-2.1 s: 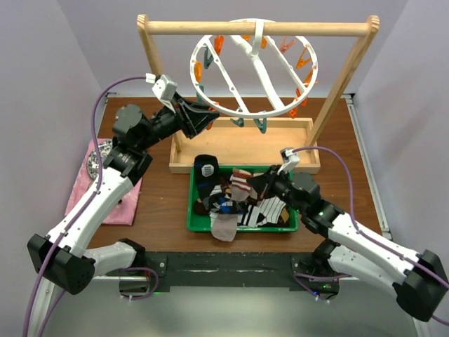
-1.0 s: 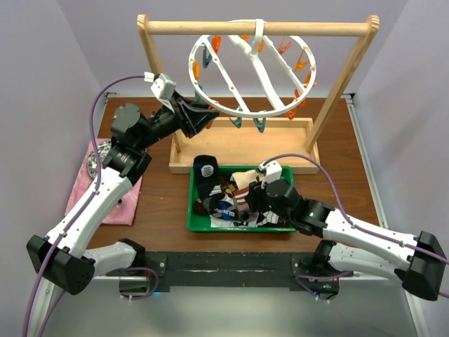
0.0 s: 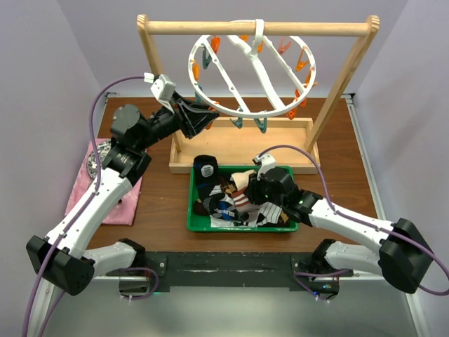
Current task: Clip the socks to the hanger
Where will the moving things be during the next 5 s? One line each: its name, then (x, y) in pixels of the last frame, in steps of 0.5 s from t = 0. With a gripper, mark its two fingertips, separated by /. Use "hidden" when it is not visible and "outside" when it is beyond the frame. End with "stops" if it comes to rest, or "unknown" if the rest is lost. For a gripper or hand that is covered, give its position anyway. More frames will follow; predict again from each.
white round clip hanger: (252, 69) (252, 69) (251, 69) (253, 68) (257, 68) (261, 67) stops
grey sock with red-striped cuff: (243, 202) (245, 199) (234, 183) (224, 171) (220, 166) (215, 161) (215, 158) (218, 155) (222, 151) (228, 154) (228, 156)
robot's right gripper: (244, 192)/(248, 190) (247, 189)/(247, 189) (224, 160)/(224, 160) (224, 146)/(224, 146) (215, 144)/(215, 144) (209, 141)/(209, 141) (212, 134)/(212, 134) (218, 129)/(218, 129) (221, 127)/(221, 127) (228, 132)/(228, 132) (226, 134)/(226, 134)

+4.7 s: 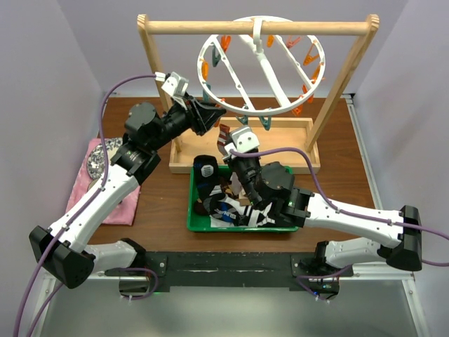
grey sock with red-striped cuff: (230, 156) (227, 157) (225, 154) (218, 157) (222, 155) (222, 157) (224, 153) (224, 149) (227, 147) (240, 148) (244, 145)
robot's left gripper: (221, 106)/(225, 109) (221, 107)/(226, 110) (221, 107)/(225, 110) (221, 106)/(225, 109) (226, 109)/(231, 112) (226, 109)/(230, 113) (227, 108)/(231, 112) (228, 109)/(232, 113) (229, 110)/(233, 113) (231, 107)/(236, 111) (230, 112)/(235, 116)
robot's right gripper: (227, 133)/(227, 133) (225, 134)/(225, 134) (221, 131)/(221, 131) (214, 133)/(214, 133) (220, 137)/(220, 137) (221, 141)/(221, 141) (223, 135)/(223, 135) (221, 128)/(221, 128) (221, 128)/(221, 128) (252, 127)/(252, 127) (241, 134)/(241, 134)

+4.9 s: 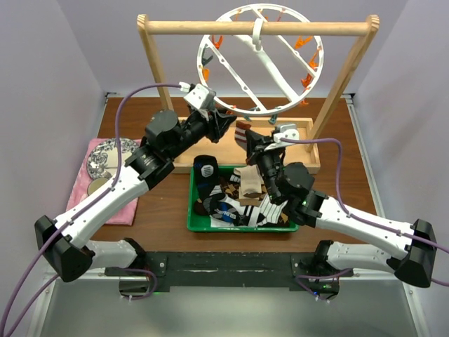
white round clip hanger: (260, 60) (259, 62) (259, 64) (258, 67) (258, 71) (258, 73) (256, 73) (254, 73) (255, 73) (259, 72) (261, 71)
grey sock with red-striped cuff: (246, 144) (241, 150) (236, 157) (233, 161) (233, 162) (234, 166) (237, 166) (240, 164) (246, 158) stops
robot's left gripper: (231, 112)/(236, 116) (229, 112)/(234, 116) (229, 113)/(234, 117) (228, 114)/(232, 118) (237, 119)/(240, 122) (240, 119)/(241, 122) (240, 120)/(241, 122) (240, 119)/(241, 122) (240, 119)/(241, 122) (239, 119)/(241, 122) (237, 117)/(244, 132)
robot's right gripper: (248, 129)/(248, 129) (225, 138)/(225, 138) (219, 140)/(219, 140) (235, 148)/(235, 148) (236, 144)/(236, 144) (236, 147)/(236, 147) (243, 143)/(243, 143) (244, 141)/(244, 141) (250, 138)/(250, 138) (250, 132)/(250, 132) (247, 134)/(247, 134)

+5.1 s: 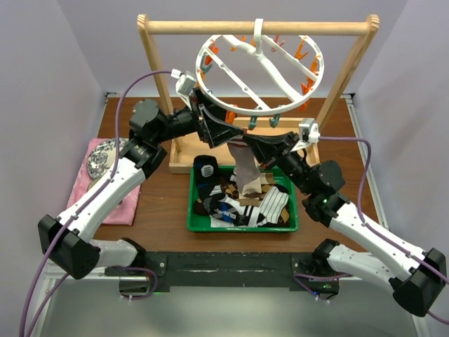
grey sock with red-striped cuff: (244, 160) (233, 152) (221, 143) (219, 138) (219, 138) (220, 138) (220, 138) hidden hidden hidden (208, 129)
robot's left gripper: (236, 115)/(243, 130) (221, 101)/(235, 112) (208, 88)/(224, 95) (207, 89)/(224, 96) (207, 90)/(223, 96) (199, 100)/(215, 111) (219, 115)/(226, 129) (230, 121)/(233, 138) (234, 119)/(240, 133) (223, 115)/(233, 130) (220, 110)/(229, 120)
robot's right gripper: (245, 135)/(245, 135) (243, 140)/(252, 133) (268, 135)/(282, 128) (254, 124)/(268, 117) (246, 124)/(258, 116) (244, 124)/(255, 116) (241, 122)/(247, 118) (238, 121)/(244, 117) (222, 124)/(227, 120) stops

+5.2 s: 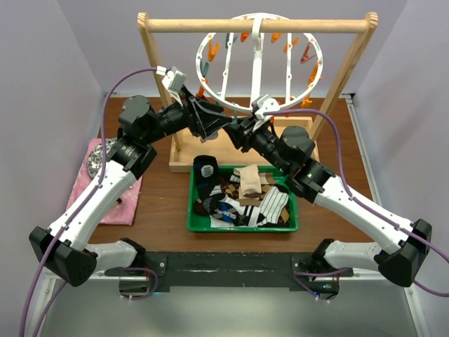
white round clip hanger: (259, 63) (258, 63) (258, 63) (257, 62) (255, 60) (248, 57) (240, 54) (243, 56) (253, 60) (257, 62) (257, 62)
grey sock with red-striped cuff: (208, 123) (208, 126) (210, 126) (209, 125) (208, 126) (207, 128) (207, 123) (209, 127) (213, 127) (208, 135) (209, 134)
robot's left gripper: (223, 108)/(231, 117) (226, 110)/(229, 114) (228, 110)/(230, 112) (226, 109)/(228, 111) (225, 108)/(227, 110) stops
robot's right gripper: (224, 124)/(229, 120) (222, 124)/(228, 120) (224, 131)/(233, 124) (225, 132)/(236, 123) (229, 125)/(235, 118) (236, 120)/(240, 115) (229, 124)/(230, 122) (235, 132)/(234, 128) (224, 148)/(229, 138) (217, 173)/(228, 160) (223, 139)/(234, 128)

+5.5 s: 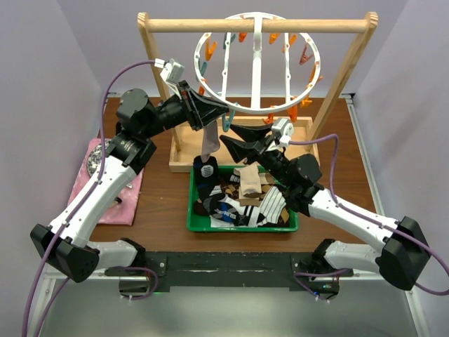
grey sock with red-striped cuff: (210, 133) (209, 132) (209, 131) (207, 129) (204, 128) (206, 122) stops
robot's left gripper: (227, 105)/(228, 107) (227, 106)/(228, 107) (225, 106)/(227, 108) (222, 108)/(225, 112) (215, 106)/(230, 116) (212, 101)/(228, 107) (204, 107)/(223, 111) (212, 106)/(225, 109) (217, 107)/(222, 108) stops
robot's right gripper: (221, 135)/(229, 125) (218, 131)/(225, 123) (223, 126)/(226, 122) (225, 126)/(228, 122) (222, 121)/(225, 118) (215, 122)/(219, 120) (217, 122)/(221, 120) (213, 121)/(217, 119) (212, 123)/(217, 120) (219, 125)/(228, 119) (217, 122)/(221, 118)

